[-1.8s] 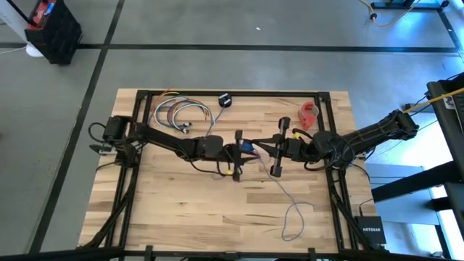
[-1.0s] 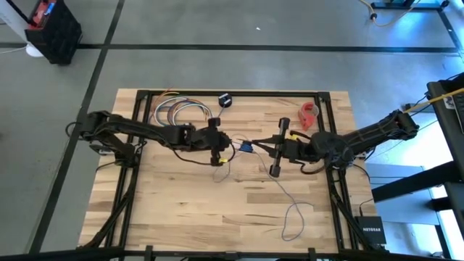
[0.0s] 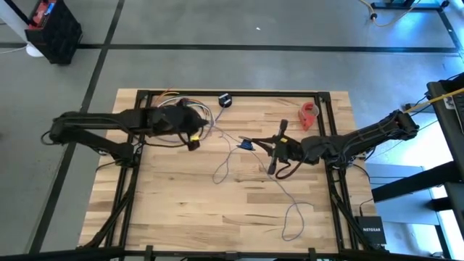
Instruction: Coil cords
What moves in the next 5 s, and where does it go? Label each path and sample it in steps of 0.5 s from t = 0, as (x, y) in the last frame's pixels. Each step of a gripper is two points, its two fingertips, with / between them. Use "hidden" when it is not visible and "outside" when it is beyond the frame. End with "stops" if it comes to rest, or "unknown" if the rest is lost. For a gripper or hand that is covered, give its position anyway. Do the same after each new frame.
black spool of blue wire: (246, 144) (244, 134) (240, 128) (239, 126) (236, 123) (239, 125) (240, 124) (240, 123) (241, 123) (240, 123) (243, 120)
robot's left gripper: (208, 122)/(208, 122) (214, 126)/(214, 126) (230, 136)/(230, 136) (247, 143)/(247, 143) (249, 148)/(249, 148) stops
robot's right gripper: (252, 141)/(252, 140) (249, 131)/(250, 131) (245, 124)/(246, 124) (245, 124)/(245, 124) (243, 120)/(243, 119) (246, 121)/(247, 121) (247, 119)/(247, 118) stops

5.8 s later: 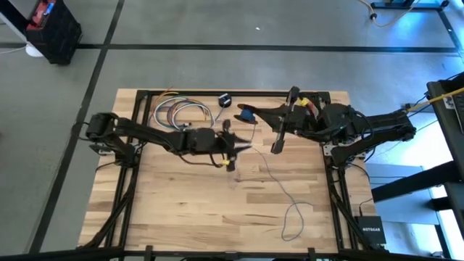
black spool of blue wire: (246, 114) (244, 117) (244, 117) (244, 117) (244, 117) (242, 120) (240, 125) (238, 130) (230, 126) (227, 118) (231, 115)
thin blue cord: (269, 186) (270, 186) (270, 186) (270, 186) (270, 186) (266, 185) (260, 184) (255, 182) (254, 182) (258, 183) (258, 183)
robot's left gripper: (252, 142)/(252, 145) (248, 147)/(249, 153) (248, 152)/(248, 159) (254, 149)/(254, 160) (255, 150)/(255, 157) (247, 144)/(247, 145) (224, 129)/(224, 129) (215, 125)/(215, 125) (226, 133)/(226, 133) (238, 140)/(238, 140) (239, 140)/(239, 140)
robot's right gripper: (253, 111)/(253, 111) (251, 113)/(251, 113) (251, 114)/(251, 113) (251, 114)/(251, 113) (251, 113)/(251, 113) (252, 119)/(252, 118) (258, 137)/(258, 137) (250, 133)/(251, 132) (236, 118)/(236, 117) (230, 113)/(231, 113) (239, 109)/(239, 109)

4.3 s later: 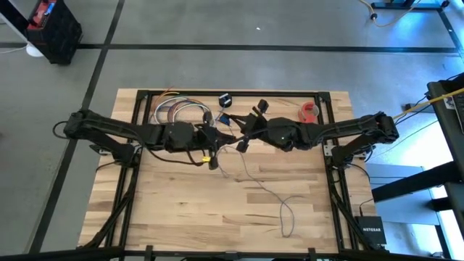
black spool of blue wire: (225, 120) (230, 116) (235, 113) (241, 117) (245, 138) (246, 137) (241, 128) (236, 120) (233, 119) (229, 118) (226, 117)
thin blue cord: (257, 183) (258, 183) (259, 183) (254, 179) (240, 164) (225, 152) (230, 156) (236, 159) (237, 160) stops
robot's left gripper: (236, 139)/(236, 139) (239, 141)/(239, 142) (239, 142)/(239, 143) (235, 141)/(235, 141) (214, 123)/(214, 123) (202, 116)/(202, 116) (213, 124)/(213, 124) (233, 128)/(233, 128) (243, 143)/(243, 143) stops
robot's right gripper: (231, 115)/(231, 115) (235, 108)/(235, 108) (245, 110)/(245, 109) (249, 114)/(249, 113) (251, 133)/(251, 133) (251, 134)/(251, 133) (248, 118)/(248, 118) (242, 116)/(242, 116) (234, 111)/(234, 111) stops

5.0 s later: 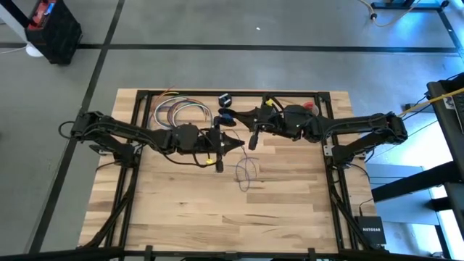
black spool of blue wire: (226, 117) (233, 121) (239, 124) (245, 126) (248, 135) (247, 141) (247, 141) (245, 142) (243, 142) (237, 137) (228, 131)
thin blue cord: (240, 161) (240, 165) (239, 168) (240, 171) (240, 172) (239, 173) (239, 173) (236, 171) (233, 169) stops
robot's left gripper: (245, 144)/(245, 144) (232, 152)/(232, 159) (214, 154)/(215, 161) (236, 143)/(237, 150) (248, 145)/(249, 152) (258, 154)/(257, 161) (258, 153)/(258, 154) (237, 140)/(237, 141) (226, 139)/(226, 139) (230, 140)/(230, 140) (236, 142)/(236, 143)
robot's right gripper: (233, 113)/(233, 113) (233, 117)/(233, 117) (242, 119)/(242, 118) (252, 123)/(252, 122) (253, 130)/(253, 130) (253, 135)/(253, 135) (253, 136)/(253, 135) (251, 136)/(251, 136) (249, 139)/(249, 138) (241, 131)/(241, 131) (234, 125)/(234, 125)

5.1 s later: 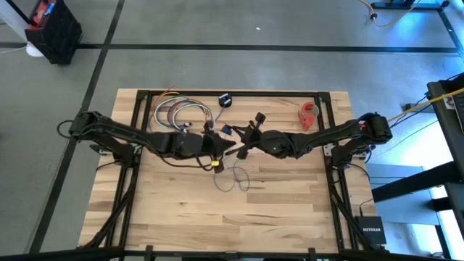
black spool of blue wire: (226, 130) (234, 123) (240, 122) (240, 122) (240, 123) (240, 123) (276, 93) (308, 66) (322, 56) (321, 51) (307, 58)
thin blue cord: (231, 169) (231, 167) (232, 167) (233, 167) (233, 167) (231, 165) (234, 158) (237, 152) stops
robot's left gripper: (236, 143)/(236, 144) (228, 149)/(228, 151) (226, 149)/(226, 156) (236, 159)/(235, 164) (236, 149)/(235, 154) (231, 148)/(231, 148) (220, 170)/(220, 170) (204, 175)/(204, 175) (201, 176)/(201, 176) (202, 173)/(203, 175) (206, 174)/(205, 181)
robot's right gripper: (233, 126)/(233, 126) (241, 120)/(241, 120) (247, 119)/(247, 119) (247, 119)/(247, 119) (247, 120)/(247, 120) (247, 120)/(247, 120) (268, 98)/(268, 98) (316, 67)/(316, 67) (334, 55)/(334, 55) (325, 53)/(325, 52) (309, 60)/(309, 60)

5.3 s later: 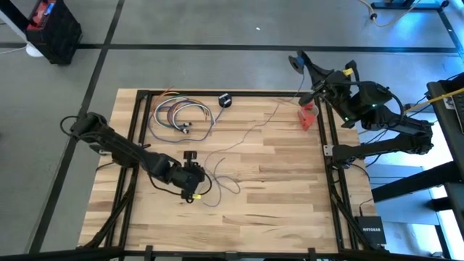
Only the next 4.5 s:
black spool of blue wire: (299, 62) (281, 81) (257, 108) (250, 130) (245, 145) stops
thin blue cord: (236, 151) (232, 157) (225, 165) (226, 171) (227, 174) (227, 172) (227, 172) (227, 172) (225, 172) (222, 171)
robot's left gripper: (203, 172)/(203, 178) (225, 158)/(225, 164) (244, 140)/(244, 148) (244, 154)/(244, 161) (245, 163)/(244, 169) (244, 162)/(242, 169) (241, 160)/(240, 167) (240, 151)/(240, 158) (240, 154)/(240, 155) (224, 141)/(224, 142)
robot's right gripper: (307, 62)/(307, 62) (284, 79)/(284, 79) (263, 106)/(263, 106) (250, 136)/(250, 136) (250, 140)/(250, 140) stops

